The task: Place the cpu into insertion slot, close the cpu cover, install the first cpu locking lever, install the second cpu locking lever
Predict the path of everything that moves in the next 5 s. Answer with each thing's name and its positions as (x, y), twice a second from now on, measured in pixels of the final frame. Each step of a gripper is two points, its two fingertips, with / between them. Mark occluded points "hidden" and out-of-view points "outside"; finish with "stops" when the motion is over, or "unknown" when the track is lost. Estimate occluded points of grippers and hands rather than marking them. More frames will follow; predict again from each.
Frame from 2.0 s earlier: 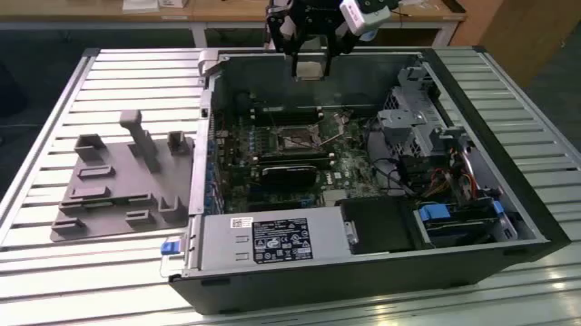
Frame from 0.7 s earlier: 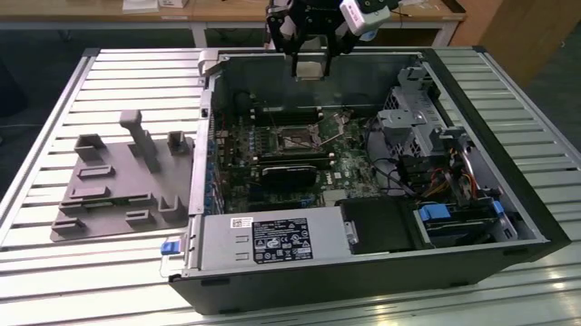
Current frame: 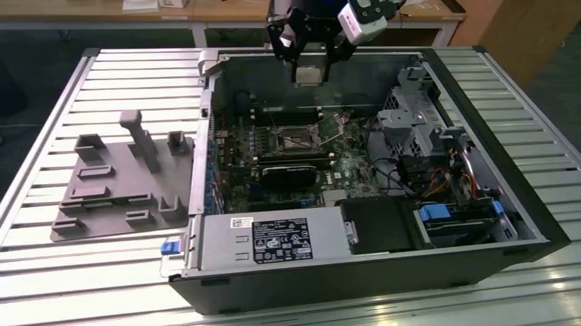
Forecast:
silver CPU chip: (309, 76) (308, 81) (307, 85) (307, 90) (306, 93) (306, 96) (305, 99) (305, 102) (305, 104) stops
gripper: (320, 88)/(295, 88) (319, 92)/(295, 92) (319, 96)/(294, 96) (318, 99)/(294, 100) (317, 103)/(293, 103) (317, 106)/(293, 106) (316, 108)/(293, 108) (316, 110)/(292, 111) (316, 112)/(293, 112) (317, 114)/(293, 112) (317, 117)/(294, 113)

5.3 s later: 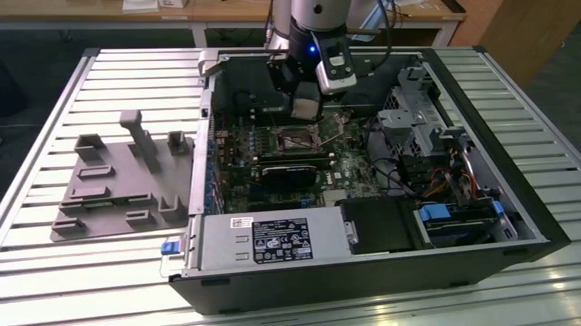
gripper: (317, 118)/(294, 114) (317, 121)/(295, 115) (318, 123)/(296, 116) (318, 124)/(297, 115) (318, 125)/(298, 115) (318, 126)/(299, 115) (318, 127)/(301, 115) (318, 128)/(302, 115) stops

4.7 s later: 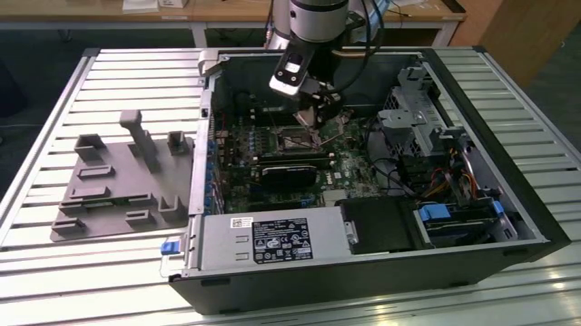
silver CPU chip: (306, 117) (306, 118) (306, 120) (305, 121) (305, 123) (304, 124) (303, 125) (302, 126) stops
gripper: (317, 132)/(305, 117) (317, 133)/(306, 117) (316, 135)/(308, 119) (315, 137)/(308, 121) (314, 139)/(307, 123) (312, 140)/(307, 124) (311, 140)/(306, 124) (310, 140)/(305, 124) stops

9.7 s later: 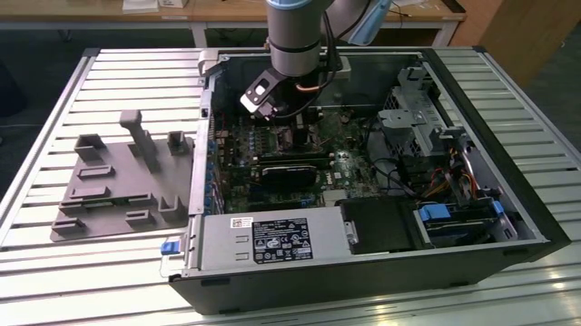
gripper: (298, 150)/(296, 135) (298, 150)/(296, 134) (298, 150)/(296, 135) (298, 151)/(296, 135) (298, 151)/(296, 135) (298, 152)/(296, 133) (298, 150)/(296, 132) (299, 146)/(296, 128) (299, 142)/(297, 124) (300, 138)/(297, 120) (300, 134)/(297, 116)

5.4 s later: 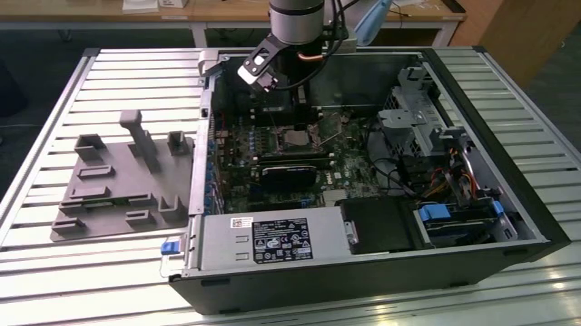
metal CPU socket cover: (273, 135) (279, 136) (295, 138) stops
gripper: (300, 134)/(297, 115) (300, 133)/(298, 118) (300, 130)/(298, 121) (299, 126)/(299, 125) (299, 126)/(299, 126) (299, 125)/(299, 125) (299, 124)/(299, 124) (299, 124)/(299, 124) (301, 124)/(301, 124) (303, 124)/(303, 124) (306, 123)/(306, 123)

